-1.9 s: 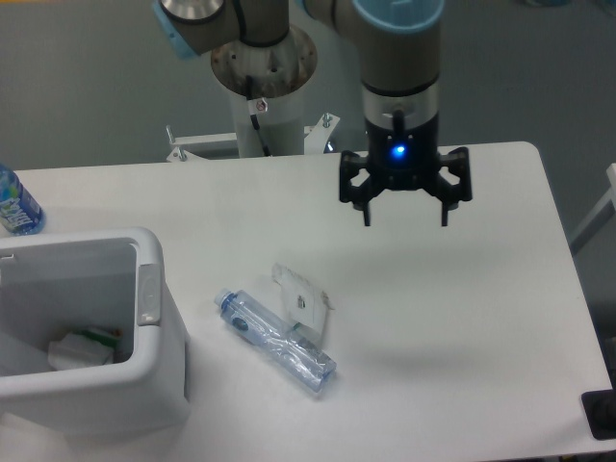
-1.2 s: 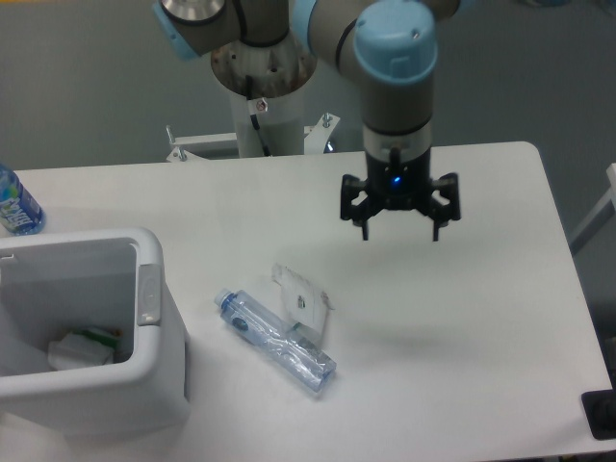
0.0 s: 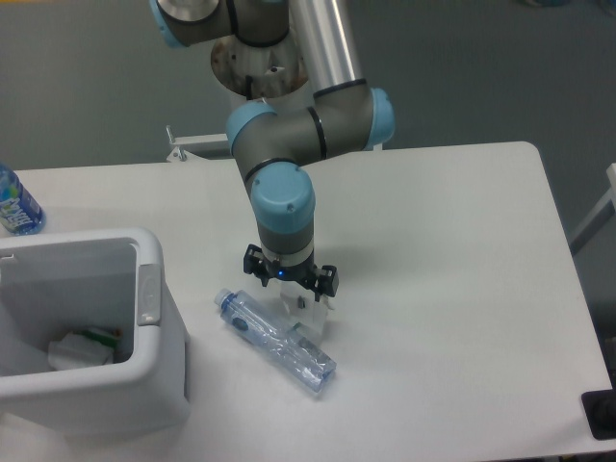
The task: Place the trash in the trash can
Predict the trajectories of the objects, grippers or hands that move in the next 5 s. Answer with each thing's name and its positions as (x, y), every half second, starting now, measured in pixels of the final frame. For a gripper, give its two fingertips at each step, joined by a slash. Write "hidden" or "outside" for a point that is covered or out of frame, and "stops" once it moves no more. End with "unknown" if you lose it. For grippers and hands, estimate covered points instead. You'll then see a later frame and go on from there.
white plastic wrapper: (303, 303) (307, 310) (322, 307) (333, 263) (365, 250) (324, 243) (167, 272) (94, 313) (114, 344) stops
gripper: (320, 299)/(272, 286) (310, 301)/(289, 296) (325, 287)/(324, 286) (349, 238)/(349, 238) (379, 234)/(379, 234) (329, 220)/(329, 220) (176, 250)/(176, 250) (135, 280)/(55, 246) (203, 284)/(121, 261) (339, 292)/(271, 309) (366, 336)/(313, 360)

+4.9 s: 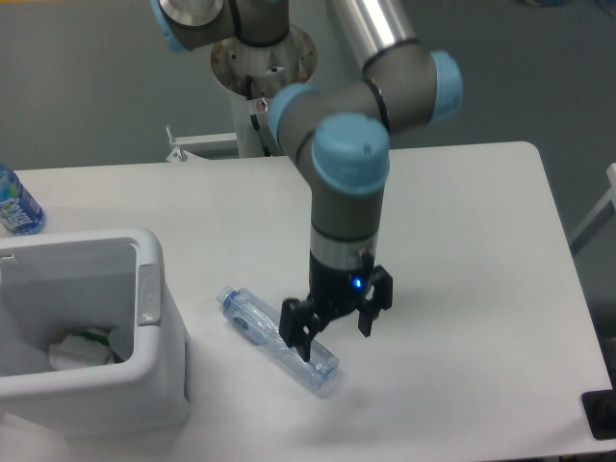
clear plastic bottle: (280, 340) (280, 340) (280, 340) (280, 339) (279, 338) (286, 327) (289, 327) (322, 332) (358, 329) (278, 328) (154, 335)
gripper: (365, 332)/(310, 356) (361, 352)/(312, 376) (352, 356)/(305, 380) (347, 358)/(301, 381) (348, 358)/(308, 380) (342, 361)/(311, 378) (341, 362)/(313, 377) (374, 382)/(339, 401) (456, 346)/(414, 366) (381, 355)/(328, 368) (187, 371)/(127, 375)

